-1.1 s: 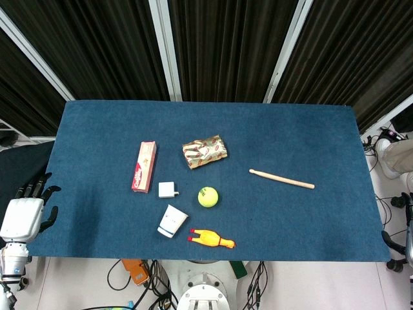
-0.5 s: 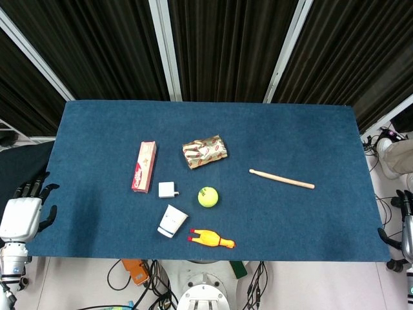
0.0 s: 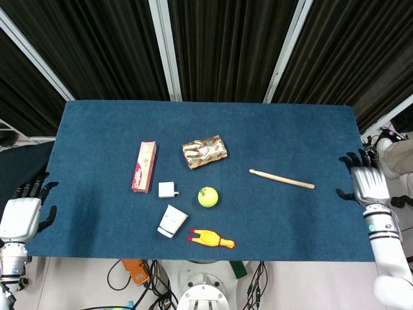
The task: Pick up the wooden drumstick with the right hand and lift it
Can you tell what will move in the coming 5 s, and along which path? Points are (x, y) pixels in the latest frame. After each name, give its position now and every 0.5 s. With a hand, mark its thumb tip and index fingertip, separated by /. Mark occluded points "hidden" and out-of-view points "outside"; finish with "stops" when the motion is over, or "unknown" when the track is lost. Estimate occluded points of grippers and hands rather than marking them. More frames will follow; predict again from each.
wooden drumstick: (282, 179) (282, 179) (282, 179) (282, 179) (282, 179) (282, 179) (282, 179) (281, 178) (279, 176) (273, 164) (258, 143)
right robot hand: (337, 191)/(339, 159) (304, 180)/(304, 160) (290, 184)/(289, 166) (285, 184)/(284, 168) (281, 184)/(280, 173) (279, 184)/(278, 174) (276, 183)/(276, 174) (274, 181)/(274, 174) (272, 180)/(271, 173) (267, 168)/(266, 160) (253, 146)/(252, 138)

